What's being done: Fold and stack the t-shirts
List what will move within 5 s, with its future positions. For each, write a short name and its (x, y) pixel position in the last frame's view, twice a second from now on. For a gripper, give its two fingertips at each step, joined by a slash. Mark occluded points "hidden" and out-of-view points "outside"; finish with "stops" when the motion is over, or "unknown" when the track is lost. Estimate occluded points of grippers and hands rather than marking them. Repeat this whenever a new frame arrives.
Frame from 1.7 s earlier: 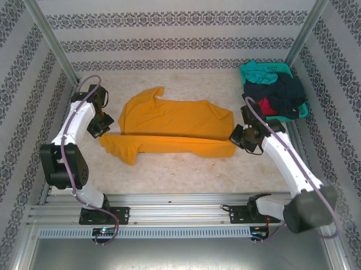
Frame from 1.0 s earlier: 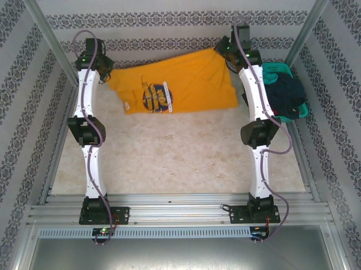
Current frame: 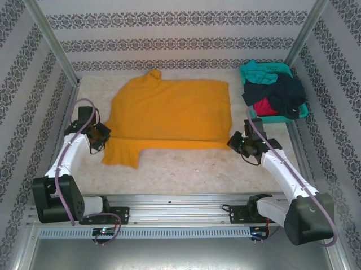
orange t-shirt: (167, 117) (167, 125) (168, 134) (168, 138) (167, 134) (166, 131) (164, 124) stops
robot's left gripper: (109, 136)/(109, 136) (112, 153)/(112, 153) (108, 159)/(110, 156) (109, 125)/(124, 114) (136, 106)/(142, 102) (126, 104)/(131, 99) (122, 97)/(128, 90) (107, 97)/(117, 85) (104, 148)/(111, 139) (103, 161)/(108, 154) (107, 167)/(111, 159)
robot's right gripper: (240, 138)/(240, 138) (238, 151)/(238, 151) (238, 160)/(239, 162) (233, 134)/(244, 142) (225, 118)/(231, 122) (220, 100)/(225, 104) (213, 86)/(220, 91) (216, 88)/(227, 95) (224, 122)/(236, 128) (222, 121)/(234, 127) (220, 122)/(232, 128)

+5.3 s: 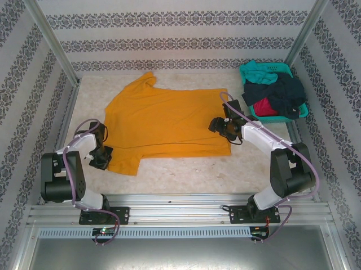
robot's left gripper: (109, 164)/(110, 164) (107, 166)/(107, 166) (109, 180)/(109, 180) (109, 177)/(109, 177) (109, 175)/(109, 175) (109, 172)/(109, 172) (109, 173)/(109, 173) (109, 173)/(109, 173) (108, 170)/(108, 169) (108, 166)/(108, 166) (108, 165)/(108, 165)
robot's right gripper: (221, 122)/(233, 128) (228, 125)/(239, 132) (230, 126)/(241, 134) (233, 134)/(242, 140) (228, 135)/(230, 136) (235, 148)/(235, 149) (233, 152)/(243, 159) (230, 163)/(235, 167) (234, 152)/(234, 152) (230, 129)/(238, 135) (235, 136)/(239, 140)

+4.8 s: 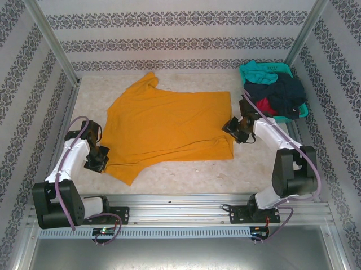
orange t-shirt: (165, 129) (165, 129) (165, 129) (166, 130) (166, 128) (166, 124) (166, 120) (167, 117) stops
robot's left gripper: (107, 165)/(107, 165) (108, 164)/(108, 163) (107, 162)/(107, 161) (106, 161)/(106, 161) (106, 164)/(106, 164) (101, 151)/(101, 151) (102, 133)/(102, 133) (105, 113)/(105, 113) (109, 103)/(109, 103) (112, 103)/(112, 103) (117, 100)/(117, 100)
robot's right gripper: (234, 128)/(241, 134) (232, 139)/(237, 143) (231, 133)/(231, 133) (238, 135)/(238, 135) (242, 170)/(242, 170) (243, 157)/(243, 157) (239, 135)/(239, 135) (236, 125)/(236, 125) (235, 117)/(235, 117) stops

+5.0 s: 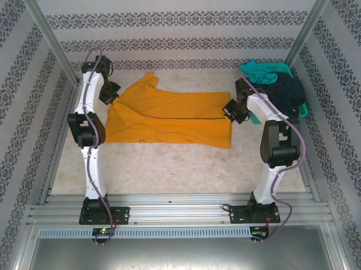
orange t-shirt: (168, 114) (168, 114) (168, 114) (168, 114) (168, 116) (168, 122) stops
robot's left gripper: (117, 100)/(117, 100) (121, 100)/(121, 100) (123, 97)/(123, 97) (116, 105)/(128, 92) (122, 128)/(131, 114) (119, 143)/(129, 129) (126, 129)/(132, 121) (129, 133)/(133, 128) (131, 131)/(131, 131) stops
robot's right gripper: (236, 115)/(236, 115) (235, 112)/(235, 112) (234, 108)/(234, 108) (231, 104)/(240, 113) (220, 122)/(228, 128) (223, 133)/(231, 139) (219, 120)/(227, 125) stops

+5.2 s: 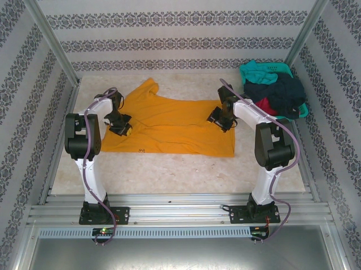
orange t-shirt: (168, 123) (168, 123) (168, 123) (168, 123) (167, 125) (167, 132) (167, 132) (167, 135) stops
robot's left gripper: (132, 133)/(132, 133) (136, 124)/(136, 124) (142, 107)/(142, 107) (141, 106)/(147, 89) (128, 124)/(134, 107) (123, 131)/(131, 115) (130, 110)/(139, 95) (126, 131)/(137, 117) (124, 100)/(133, 90) (129, 101)/(138, 96) (132, 104)/(135, 102)
robot's right gripper: (219, 118)/(227, 124) (219, 118)/(227, 123) (218, 117)/(226, 122) (217, 111)/(225, 117) (213, 113)/(221, 119) (216, 125)/(225, 130) (212, 108)/(220, 114) (211, 122)/(220, 127) (211, 119)/(220, 124) (214, 115)/(223, 120) (215, 113)/(225, 118)

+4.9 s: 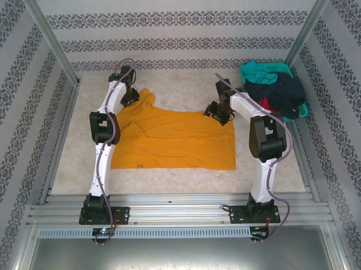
orange t-shirt: (168, 137) (168, 136) (168, 136) (168, 136) (168, 136) (168, 136) (168, 135) (168, 135) (168, 140) (166, 144) (165, 147)
robot's left gripper: (131, 104)/(136, 101) (134, 103)/(134, 103) (134, 103)/(134, 103) (134, 104)/(134, 104) (133, 104)/(133, 104) (133, 104)/(133, 104) (132, 98)/(132, 98) (127, 93)/(127, 93) (123, 109)/(123, 108) (117, 119)/(117, 119) (109, 132)/(109, 131)
robot's right gripper: (215, 113)/(224, 118) (218, 108)/(227, 114) (230, 104)/(236, 108) (230, 105)/(236, 109) (232, 104)/(238, 107) (233, 106)/(234, 106) (234, 104)/(234, 104) (237, 107)/(237, 107) (239, 120)/(239, 120) (241, 126)/(241, 126) (239, 134)/(239, 134)

